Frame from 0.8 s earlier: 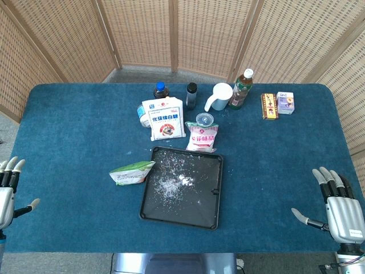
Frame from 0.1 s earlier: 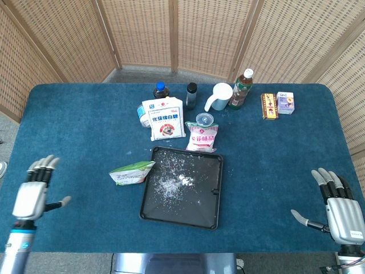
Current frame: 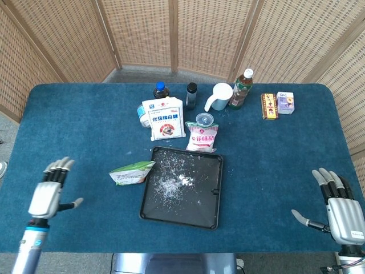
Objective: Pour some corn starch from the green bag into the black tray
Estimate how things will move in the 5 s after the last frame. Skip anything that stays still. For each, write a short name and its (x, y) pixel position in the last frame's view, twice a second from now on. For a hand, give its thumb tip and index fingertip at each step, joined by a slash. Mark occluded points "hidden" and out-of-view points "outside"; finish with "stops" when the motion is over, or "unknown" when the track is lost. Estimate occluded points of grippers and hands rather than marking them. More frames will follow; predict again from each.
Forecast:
green corn starch bag: (132, 174) (132, 174) (135, 177) (132, 175) (128, 176) (130, 181) (132, 175) (140, 169) (145, 167) (143, 169) (132, 167)
left robot hand: (82, 199)/(74, 160) (113, 195)/(107, 158) (133, 191)/(129, 155) (129, 183)/(126, 167) (122, 175)/(121, 163) (119, 173)/(126, 161) (121, 164)/(135, 156) (129, 158)/(145, 149) (133, 159)/(151, 147) (129, 162)/(141, 149) (122, 165)/(127, 152)
right robot hand: (292, 210)/(313, 171) (295, 209)/(317, 170) (296, 208)/(318, 169) (298, 207)/(321, 168) (297, 208)/(318, 169) (296, 208)/(317, 169) (296, 208)/(317, 170) (297, 207)/(319, 169) (296, 208)/(318, 169) (293, 209)/(313, 171) (291, 210)/(310, 172)

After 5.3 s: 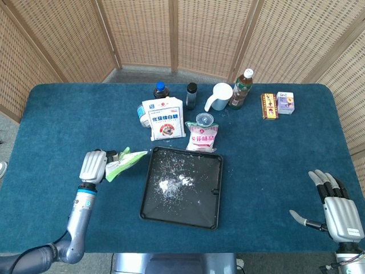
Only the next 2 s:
green corn starch bag: (124, 163) (136, 167) (134, 173) (123, 181) (119, 193)
left robot hand: (118, 166)/(118, 155) (134, 179)/(131, 150) (124, 181)/(122, 142) (98, 186)/(92, 145) (61, 187)/(47, 144)

